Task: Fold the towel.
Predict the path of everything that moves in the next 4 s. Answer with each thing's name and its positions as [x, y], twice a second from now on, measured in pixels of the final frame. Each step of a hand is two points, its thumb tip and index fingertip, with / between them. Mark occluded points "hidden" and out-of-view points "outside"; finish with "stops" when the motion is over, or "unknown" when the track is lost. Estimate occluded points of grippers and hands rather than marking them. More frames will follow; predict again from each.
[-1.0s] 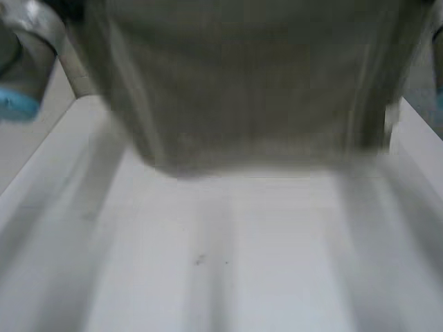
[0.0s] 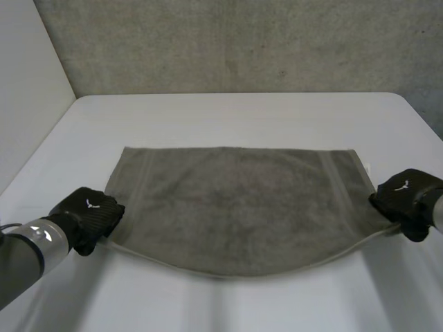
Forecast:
gray towel: [242, 205] [240, 178] [243, 177] [246, 178] [257, 181] [286, 189] [253, 189] [253, 188] [239, 185]
left robot hand: [109, 232]/[123, 210] [135, 152]/[143, 138] [137, 157]/[158, 115] [135, 177]/[157, 123] [133, 193]/[153, 133] [134, 193]/[155, 132] [150, 192]/[173, 130] [167, 205]/[188, 143] [162, 199]/[182, 135]
right robot hand: [390, 220]/[372, 200] [358, 153]/[351, 138] [354, 163]/[340, 118] [370, 177]/[358, 140] [386, 174]/[377, 152] [356, 141]/[342, 113] [252, 196]/[234, 160] [308, 207]/[302, 186] [209, 212]/[201, 192]

